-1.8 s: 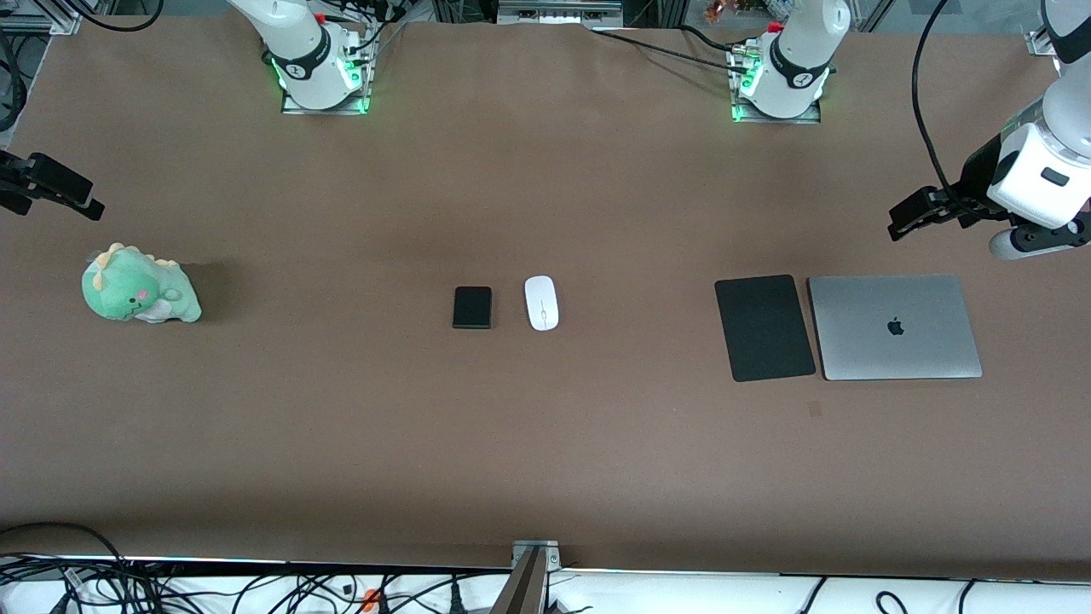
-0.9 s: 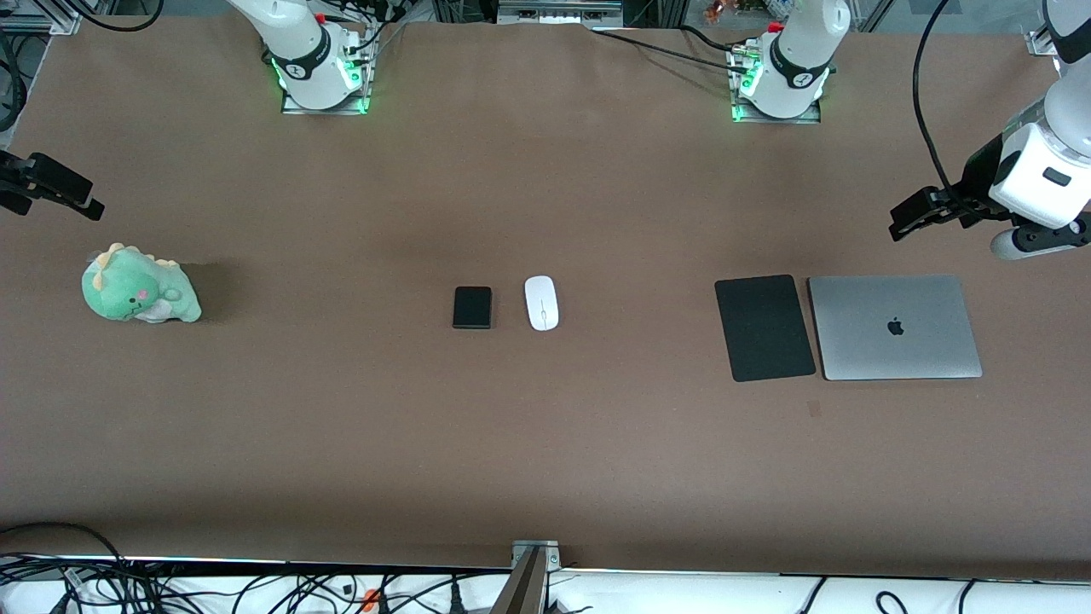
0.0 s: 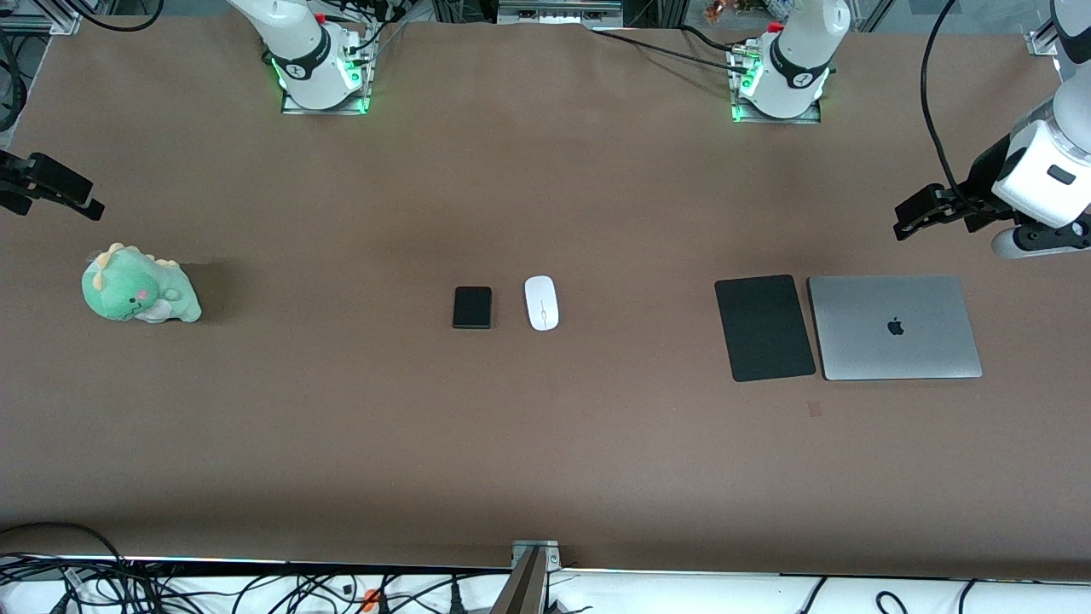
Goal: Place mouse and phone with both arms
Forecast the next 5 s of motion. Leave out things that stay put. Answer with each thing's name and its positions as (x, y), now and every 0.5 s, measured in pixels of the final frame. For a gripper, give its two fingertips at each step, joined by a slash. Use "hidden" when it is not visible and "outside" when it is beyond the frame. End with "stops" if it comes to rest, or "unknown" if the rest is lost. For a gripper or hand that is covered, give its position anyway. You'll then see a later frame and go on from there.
robot's left gripper: (898, 233)/(964, 226) (898, 233)/(964, 227) (893, 236)/(959, 231) (900, 233)/(965, 227) (901, 233)/(966, 226) (901, 233)/(966, 226) (901, 233)/(966, 226) (901, 233)/(966, 226) (900, 232)/(966, 226) (866, 230)/(929, 226) (746, 263)/(800, 256)
robot's right gripper: (31, 209)/(98, 214) (31, 209)/(98, 214) (32, 209)/(98, 214) (32, 209)/(98, 214) (32, 209)/(99, 214) (33, 210)/(100, 214) (33, 210)/(100, 215) (33, 210)/(100, 215) (35, 211)/(101, 215) (65, 212)/(128, 217) (143, 236)/(202, 239)

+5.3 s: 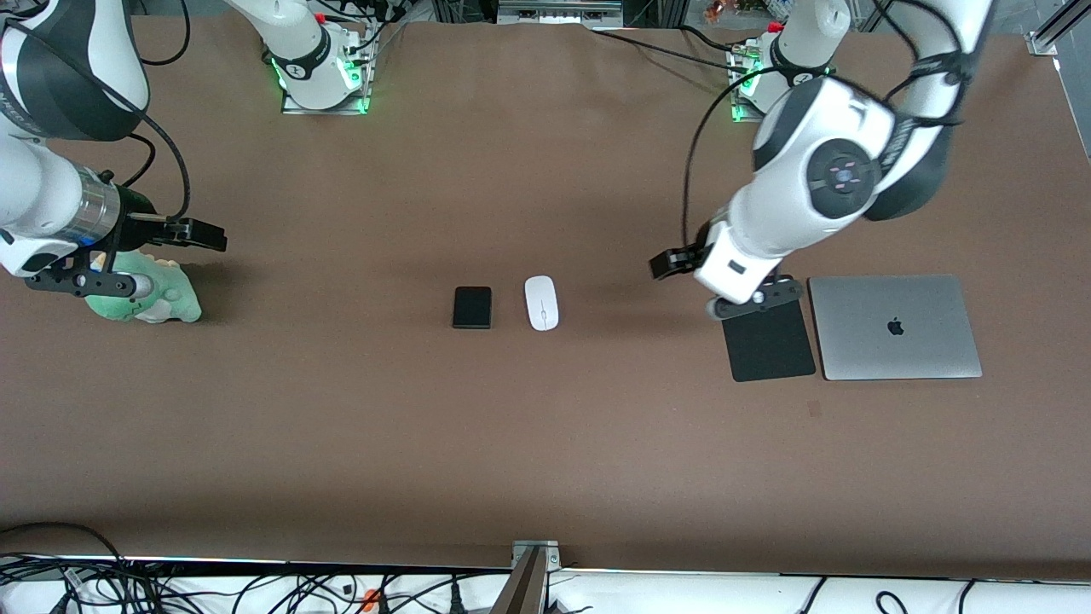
white computer mouse: (540, 302) (540, 302) (540, 302) (542, 303) (543, 303) (550, 313) (596, 333) (677, 335) (741, 319) (756, 316) (763, 316)
robot's left gripper: (661, 272)/(713, 260) (564, 286)/(610, 273) (512, 281)/(555, 272) (515, 291)/(557, 284) (519, 292)/(558, 286) (529, 303)/(557, 300) (576, 326)/(606, 324) (663, 319)/(693, 316) (725, 309)/(753, 306) (736, 305)/(764, 301) (756, 311)/(790, 308)
robot's right gripper: (162, 239)/(220, 244) (161, 239)/(219, 245) (161, 239)/(218, 245) (161, 239)/(218, 245) (162, 239)/(219, 246) (163, 240)/(220, 247) (165, 242)/(222, 248) (188, 243)/(245, 249) (275, 265)/(331, 272) (381, 298)/(432, 303) (435, 310)/(483, 310)

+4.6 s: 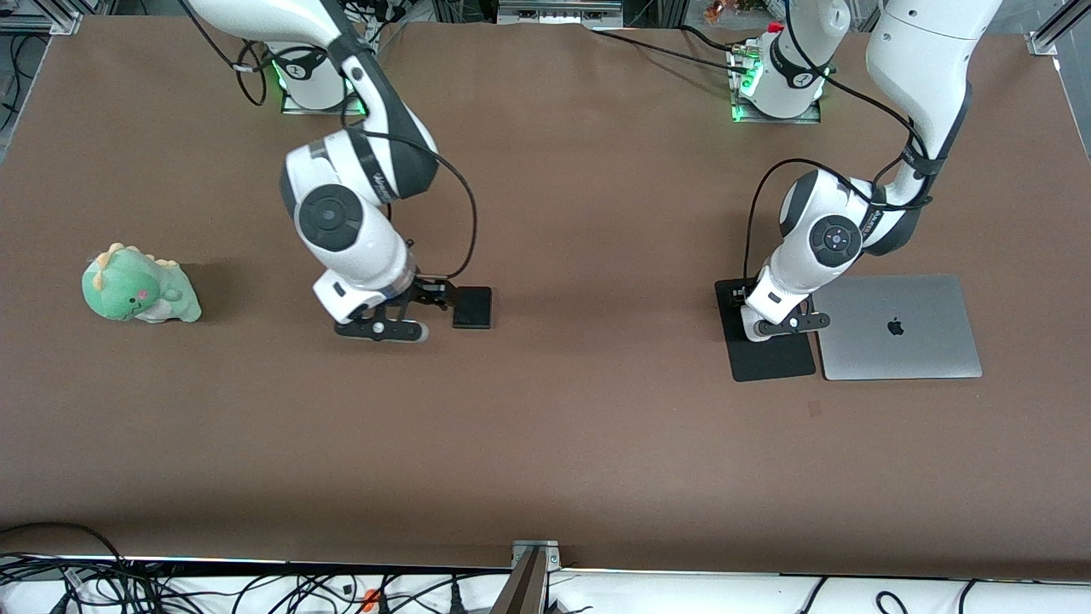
small black phone: (472, 307) (472, 307) (472, 307) (472, 307) (472, 307) (447, 317) (363, 332) (279, 316) (242, 302) stops
robot's left gripper: (737, 305)/(765, 302) (755, 312)/(793, 308) (773, 318)/(821, 313) (816, 309)/(871, 300) (863, 249)/(930, 244) (884, 213)/(955, 208) (891, 216)/(962, 216) (893, 216)/(965, 216) (909, 218)/(983, 217) (899, 221)/(972, 221) (899, 221)/(972, 221)
robot's right gripper: (392, 301)/(442, 305) (440, 312)/(487, 311) (448, 315)/(492, 314) (452, 314)/(494, 312) (455, 315)/(491, 312) (435, 317)/(471, 313) (344, 336)/(382, 330) (253, 319)/(291, 314) (222, 302)/(259, 298) stops

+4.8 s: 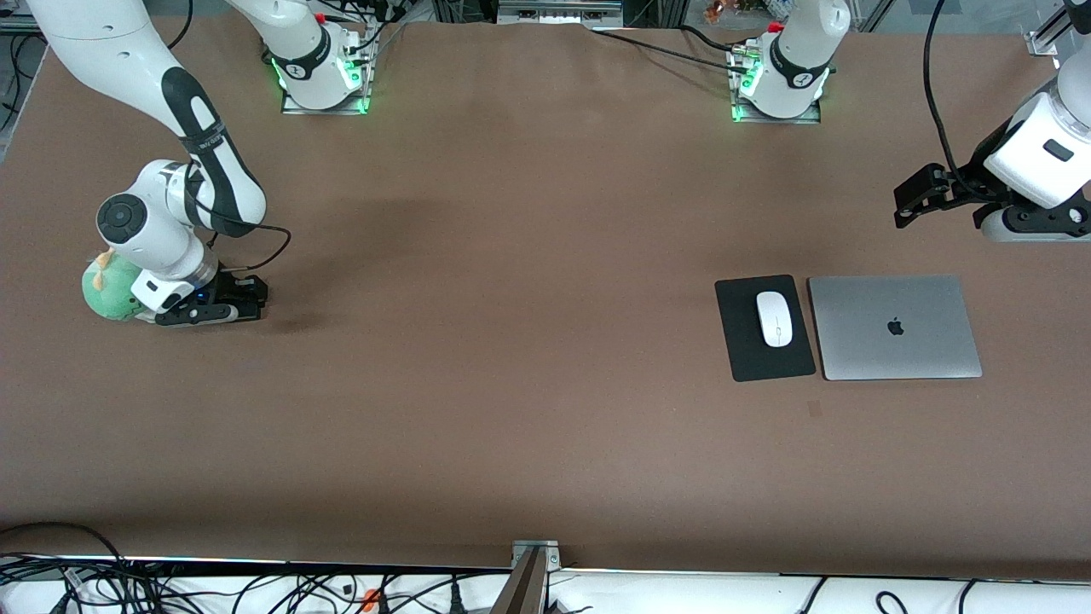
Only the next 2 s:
robot's right gripper: (223, 308)/(259, 303) (217, 312)/(261, 306) (191, 308)/(238, 300) (139, 292)/(192, 282) (90, 240)/(149, 236)

